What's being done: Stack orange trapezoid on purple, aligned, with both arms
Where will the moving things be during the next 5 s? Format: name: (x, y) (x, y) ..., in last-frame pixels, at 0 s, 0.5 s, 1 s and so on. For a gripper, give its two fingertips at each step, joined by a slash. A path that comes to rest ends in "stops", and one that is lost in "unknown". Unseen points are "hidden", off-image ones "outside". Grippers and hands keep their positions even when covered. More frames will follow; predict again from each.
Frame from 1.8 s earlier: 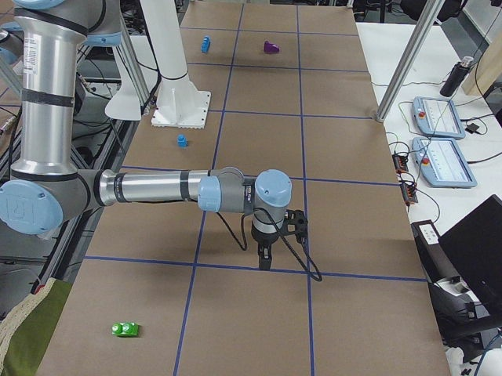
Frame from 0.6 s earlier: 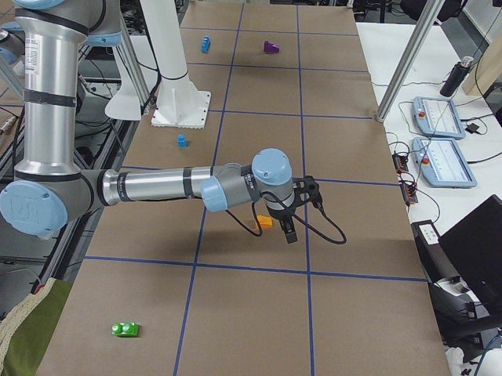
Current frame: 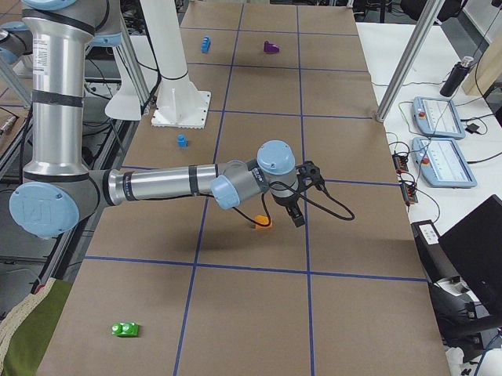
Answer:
purple trapezoid block: (271, 48) (271, 48) (271, 48) (271, 48) (271, 48) (272, 49) (273, 50) (270, 69) (267, 89) (265, 101) (264, 108)
robot's left gripper: outside/(286, 4) (280, 22)/(279, 29) (271, 36)/(270, 44) (269, 41)/(269, 47) (269, 46)/(268, 50) (269, 47)/(269, 51) (272, 49)/(272, 52) (280, 62)/(279, 65) (268, 85)/(267, 89) (262, 104)/(262, 108) (262, 106)/(261, 110)

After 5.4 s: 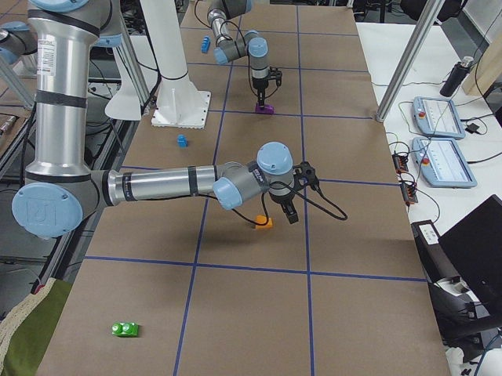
robot's left gripper: (262, 107)/(261, 111) (262, 107)/(261, 111) (262, 107)/(261, 111) (262, 107)/(261, 111) (263, 102)/(261, 112) (268, 83)/(263, 93) (279, 39)/(270, 46) (287, 15)/(277, 22) stops
robot's right gripper: (281, 196)/(292, 218) (281, 196)/(292, 218) (281, 196)/(292, 218) (281, 196)/(292, 219) (281, 198)/(292, 220) (282, 193)/(289, 216) (273, 186)/(277, 207) (265, 203)/(268, 224) (262, 211)/(266, 232) (259, 216)/(262, 232) (259, 219)/(261, 228)

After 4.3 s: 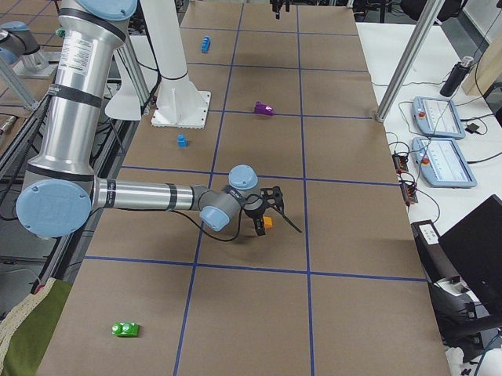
orange trapezoid block: (264, 222) (264, 220) (265, 217) (273, 190) (278, 153) (271, 132) (265, 110) (261, 98) stops
robot's left gripper: (287, 14)/(278, 21) (287, 14)/(278, 21) (287, 14)/(278, 21) (286, 7)/(279, 14) outside outside stops
robot's right gripper: (260, 214)/(263, 233) (259, 219)/(261, 229) (259, 218)/(261, 225) (269, 189)/(270, 196) (276, 137)/(277, 143) (264, 99)/(263, 105) (259, 94)/(257, 98) (259, 95)/(257, 99) (260, 97)/(258, 101) stops

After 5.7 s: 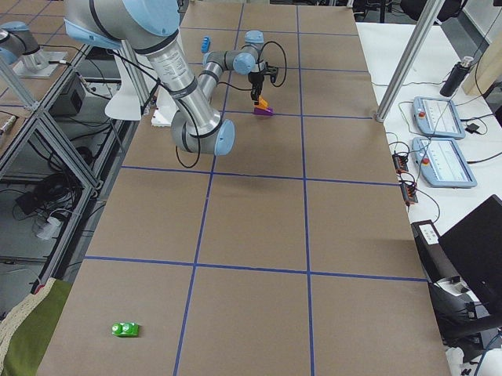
robot's right gripper: (258, 102)/(257, 106) (258, 102)/(257, 106) (258, 102)/(257, 106) (259, 98)/(257, 106) (262, 89)/(260, 101) (280, 92)/(280, 106) (291, 136)/(297, 153) (276, 190)/(282, 213) (251, 231)/(254, 257) (248, 243)/(250, 271) (249, 243)/(250, 271)

